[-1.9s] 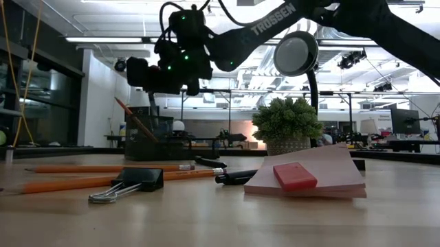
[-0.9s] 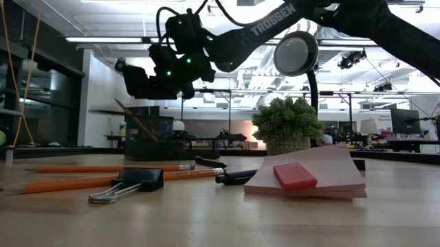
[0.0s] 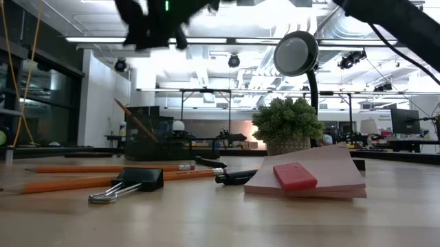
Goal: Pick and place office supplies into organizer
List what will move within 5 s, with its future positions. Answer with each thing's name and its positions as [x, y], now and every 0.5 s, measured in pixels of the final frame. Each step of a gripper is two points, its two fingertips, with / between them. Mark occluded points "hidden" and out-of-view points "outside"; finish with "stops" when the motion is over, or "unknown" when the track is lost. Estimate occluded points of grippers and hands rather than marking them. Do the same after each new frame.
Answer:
robot's left gripper: outside [122, 6]/[122, 6] [128, 15]/[128, 15] [127, 59]/[127, 59] [117, 83]/[117, 83] [119, 93]/[119, 93] [121, 90]/[121, 90] [120, 89]/[120, 89] [121, 97]/[121, 97] [124, 100]/[124, 100] [125, 90]/[125, 90]
robot's right gripper: [122, 42]/[132, 46] [138, 9]/[148, 15] [148, 5]/[159, 10] [150, 6]/[161, 11] [147, 5]/[159, 11] outside/[154, 4] outside outside outside outside/[155, 5] [167, 20]/[178, 27]

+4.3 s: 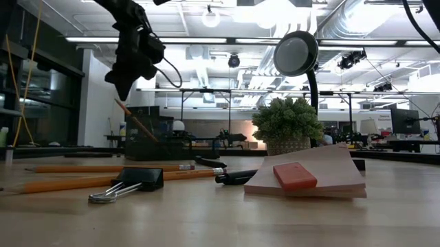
robot's left gripper: [123, 101]/[123, 101] [120, 96]/[120, 96] [121, 94]/[121, 94] [116, 108]/[116, 108] [103, 109]/[103, 109] [104, 109]/[104, 109] [118, 120]/[118, 120] [105, 129]/[105, 129] [107, 133]/[107, 133] [111, 132]/[111, 132] [103, 132]/[103, 132]
robot's right gripper: outside/[155, 2] [160, 14]/[172, 21] [168, 21]/[178, 28] [172, 36]/[180, 42] [177, 35]/[180, 41] [193, 42]/[193, 49] [197, 48]/[198, 55] [192, 40]/[192, 47] [192, 40]/[192, 47] [192, 40]/[192, 48] [187, 39]/[187, 46]

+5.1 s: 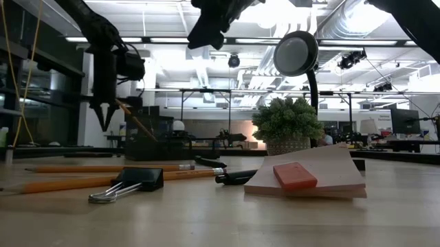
robot's left gripper: [106, 132]/[106, 132] [127, 130]/[127, 130] [108, 136]/[108, 136] [100, 136]/[100, 136] [100, 142]/[100, 142] [96, 146]/[96, 146] [104, 128]/[104, 128] [125, 98]/[125, 98] [107, 101]/[107, 101] [87, 121]/[87, 121] [87, 137]/[88, 137]
robot's right gripper: [188, 40]/[188, 47] [189, 42]/[190, 49] [189, 42]/[190, 49] [189, 40]/[189, 47] [193, 44]/[194, 51] [200, 51]/[201, 57] [196, 46]/[197, 52] [192, 42]/[194, 48] stops

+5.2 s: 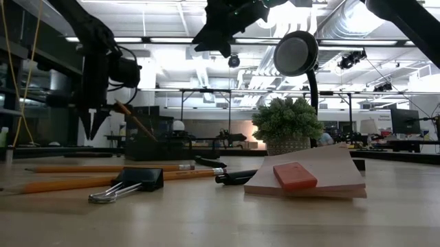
red-handled scissors: [88, 155] [88, 155] [88, 155] [90, 155] [91, 155] [92, 155] [93, 155] [103, 143] [114, 131] [124, 116] [136, 90]
robot's left gripper: [89, 140]/[91, 140] [86, 146]/[98, 145] [93, 145]/[102, 144] [91, 151]/[99, 151] [92, 152]/[100, 151] [96, 155]/[104, 154] [98, 157]/[102, 156] [101, 153]/[101, 153] [109, 136]/[109, 136] [132, 108]/[132, 108] [145, 74]/[145, 74]
robot's right gripper: [191, 42]/[193, 48] [193, 43]/[195, 50] [191, 41]/[193, 48] [193, 43]/[194, 51] [194, 45]/[196, 52] [194, 45]/[196, 52] [195, 46]/[197, 53] [196, 47]/[198, 54] [196, 47]/[198, 54] [201, 50]/[203, 57] [210, 49]/[212, 56]

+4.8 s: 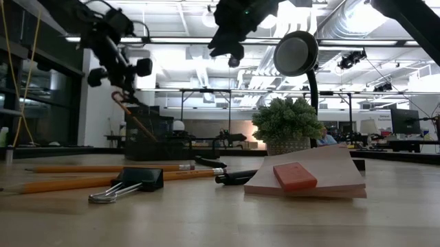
red-handled scissors: [129, 100] [146, 74] [145, 72] [153, 89] [153, 110] [155, 116] [163, 117] stops
robot's left gripper: [135, 91]/[135, 91] [156, 61]/[156, 61] [158, 54]/[158, 54] [171, 72]/[171, 72] [173, 89]/[173, 89] [175, 97]/[176, 98] [177, 97]/[178, 100] [181, 77]/[182, 79] [179, 38]/[179, 38] [142, 10]/[142, 10] outside
robot's right gripper: [207, 48]/[209, 55] [215, 52]/[217, 59] [217, 54]/[219, 61] [228, 48]/[229, 54] [234, 43]/[236, 49] [236, 43]/[237, 50] [236, 43]/[237, 50] [239, 44]/[241, 51] [237, 39]/[237, 46] [247, 47]/[247, 58] [301, 65]/[294, 82]

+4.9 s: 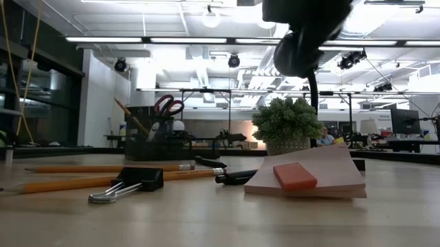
red eraser: [295, 176] [295, 176] [295, 176] [295, 176] [295, 176] [295, 176] [295, 176] [293, 179] [298, 183] [289, 184] [257, 139]
robot's right gripper: [297, 59]/[289, 75] [273, 63]/[270, 83] [289, 97]/[264, 102] [284, 103]/[245, 92] [314, 146]/[266, 130] [315, 166]/[263, 147] [315, 164]/[263, 149] [318, 179]/[265, 164] [327, 195]/[287, 187] [302, 181]/[277, 177] [272, 136]/[250, 134]

